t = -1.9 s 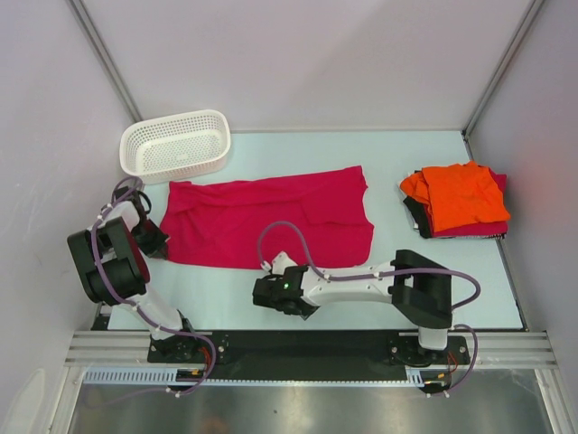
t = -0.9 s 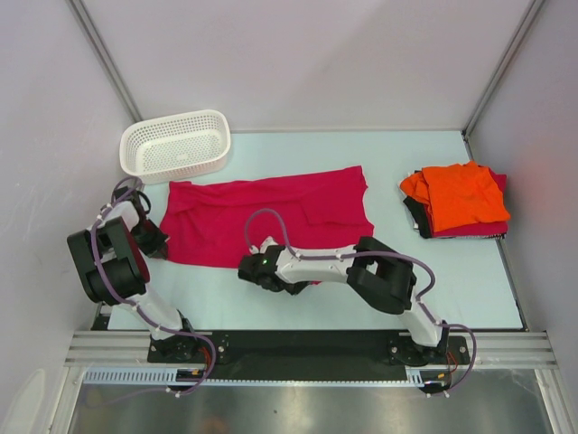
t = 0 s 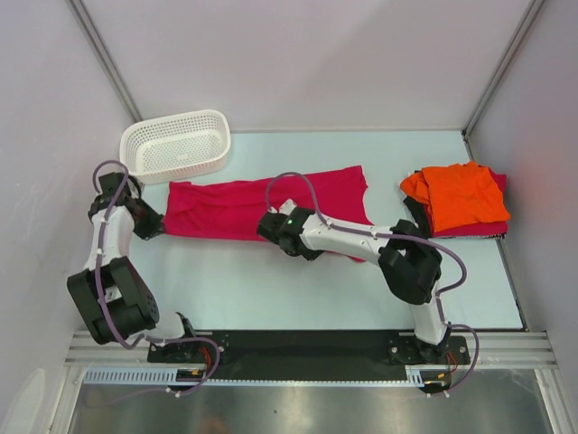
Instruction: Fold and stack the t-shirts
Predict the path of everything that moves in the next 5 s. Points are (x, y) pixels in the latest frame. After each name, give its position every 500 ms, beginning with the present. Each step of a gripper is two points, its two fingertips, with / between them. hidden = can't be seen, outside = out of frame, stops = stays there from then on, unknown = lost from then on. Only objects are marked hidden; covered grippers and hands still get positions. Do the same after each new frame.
robot's left gripper: (163, 230)/(163, 230) (174, 213)/(174, 213) (163, 227)/(185, 208) (165, 217)/(188, 199) (170, 217)/(194, 200) (172, 223)/(196, 206) stops
robot's right gripper: (327, 246)/(328, 245) (333, 222)/(333, 222) (328, 214)/(329, 214) (333, 207)/(356, 192) (310, 228)/(336, 217) (301, 229)/(322, 223) (301, 233)/(319, 228) (306, 228)/(324, 224) (307, 221)/(326, 218) (309, 228)/(323, 226) (317, 227)/(317, 227)

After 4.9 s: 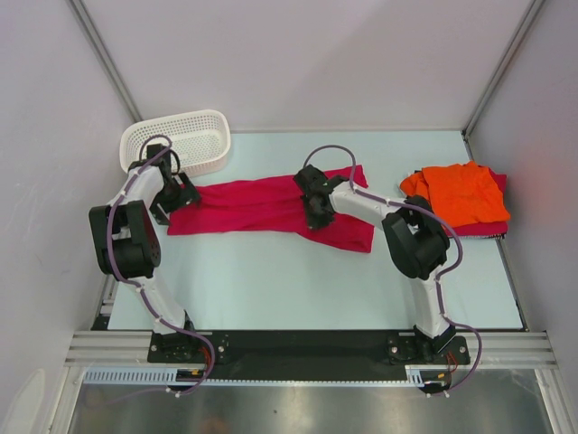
robot's left gripper: (172, 224)/(197, 208) (172, 224)/(197, 209) (173, 224)/(198, 209) (172, 224)/(198, 209) (172, 224)/(197, 209) (172, 227)/(198, 212) (171, 224)/(196, 210) (170, 223)/(196, 209) (166, 197)/(193, 183) (174, 201)/(200, 187) (176, 201)/(201, 187)
robot's right gripper: (316, 228)/(316, 228) (333, 214)/(333, 214) (358, 208)/(358, 208) (358, 191)/(358, 191) (359, 175)/(359, 175) (361, 165)/(361, 165) (367, 173)/(367, 173) (357, 170)/(384, 165) (386, 189)/(411, 206) (355, 230)/(370, 254) (346, 223)/(362, 246)

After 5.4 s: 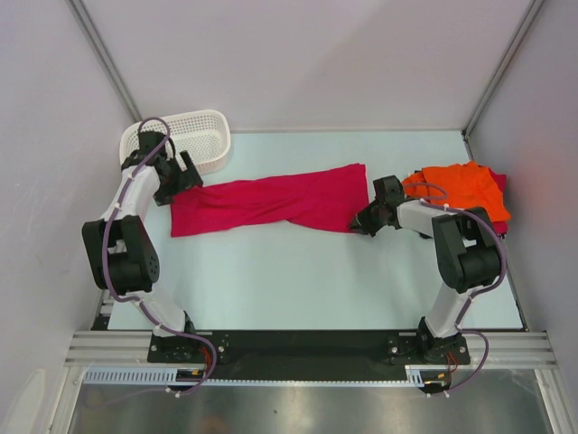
crimson t-shirt: (280, 203) (280, 200) (290, 194) (295, 188) (295, 188) (295, 188) (295, 188) (301, 192) (297, 236) (296, 257) (297, 263)
robot's left gripper: (175, 200)/(201, 186) (174, 198)/(200, 183) (171, 191)/(197, 177) (173, 197)/(200, 184) (185, 217)/(210, 205) (185, 213)/(210, 201) (187, 208)/(212, 196) (182, 197)/(208, 184) (189, 199)/(215, 187) (204, 208)/(232, 199) (229, 203)/(255, 196)
robot's right gripper: (349, 225)/(350, 227) (363, 210)/(363, 210) (374, 188)/(374, 188) (365, 161)/(378, 170) (333, 193)/(349, 211) (252, 230)/(271, 243) (239, 237)/(240, 238) (268, 251)/(268, 251) (276, 314)/(276, 314) (286, 336)/(317, 333) (348, 225)/(379, 235)

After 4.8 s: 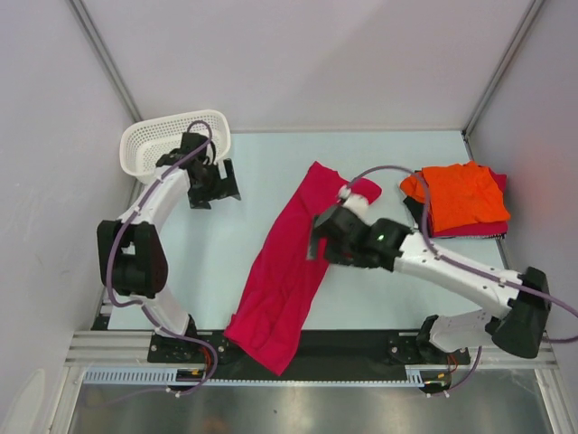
crimson t-shirt: (297, 263) (297, 263) (297, 263) (297, 263) (297, 263) (299, 259) (302, 237) (302, 231) stops
robot's left gripper: (211, 207)/(239, 198) (245, 192)/(269, 186) (265, 190)/(287, 182) (290, 200)/(312, 194) (299, 199)/(303, 197) (301, 196)/(301, 196) (281, 180)/(281, 180) (253, 173)/(274, 160) (260, 190)/(281, 183) (274, 262)/(293, 264) (290, 292)/(309, 299)
robot's right gripper: (310, 253)/(342, 257) (366, 209)/(392, 222) (341, 186)/(365, 197) (343, 184)/(366, 196) (353, 190)/(371, 200) (347, 176)/(349, 177) (336, 155)/(338, 157) (346, 140)/(364, 153) (354, 154)/(376, 167) (358, 198)/(381, 212) (364, 213)/(387, 227)

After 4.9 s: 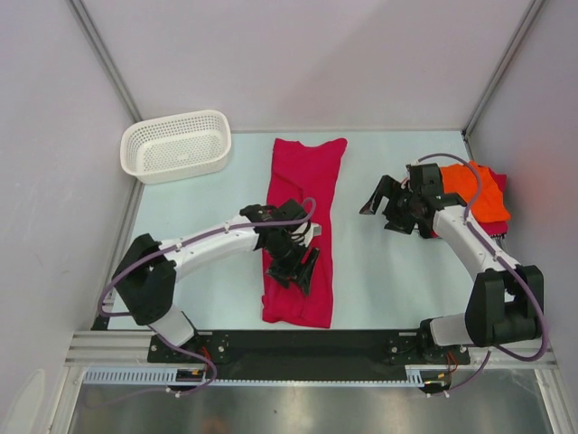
robot's left gripper: (289, 287)/(308, 293) (293, 309)/(309, 315) (304, 311)/(310, 313) (303, 313)/(303, 313) (292, 313)/(292, 313) (270, 307)/(299, 318) (245, 282)/(275, 277) (248, 305)/(271, 298) (243, 301)/(269, 294) (247, 303)/(255, 300) (252, 295)/(261, 292)
robot's right gripper: (362, 211)/(385, 225) (367, 213)/(390, 227) (369, 213)/(392, 227) (368, 214)/(390, 229) (366, 215)/(387, 229) (364, 216)/(386, 231) (340, 267)/(359, 281) (315, 284)/(337, 296) (313, 280)/(336, 292) stops

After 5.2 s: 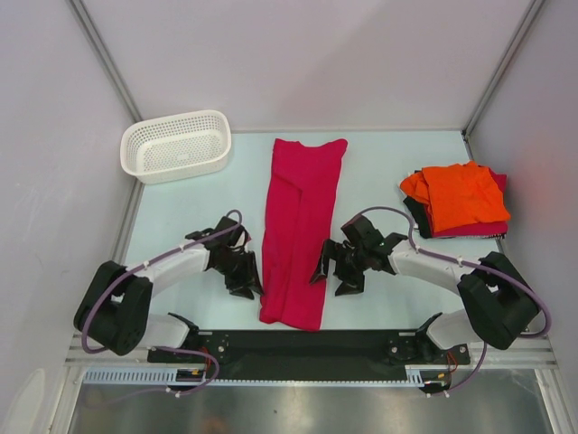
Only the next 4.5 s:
crimson t-shirt: (300, 231) (300, 231) (300, 232) (297, 238) (295, 241) (295, 241) (295, 241) (295, 240) (296, 230) (298, 214)
robot's left gripper: (254, 296)/(263, 293) (259, 295)/(266, 292) (266, 297)/(266, 297) (256, 305)/(256, 305) (236, 315)/(260, 309) (242, 328)/(261, 322) (251, 327)/(262, 323) (260, 324)/(260, 324) (265, 292)/(265, 292) (270, 262)/(270, 262)
robot's right gripper: (310, 282)/(334, 293) (313, 279)/(337, 289) (313, 278)/(337, 288) (312, 277)/(336, 287) (316, 282)/(339, 293) (314, 295)/(332, 312) (306, 311)/(322, 326) (304, 316)/(304, 316) (312, 298)/(312, 298) (305, 255)/(305, 256)

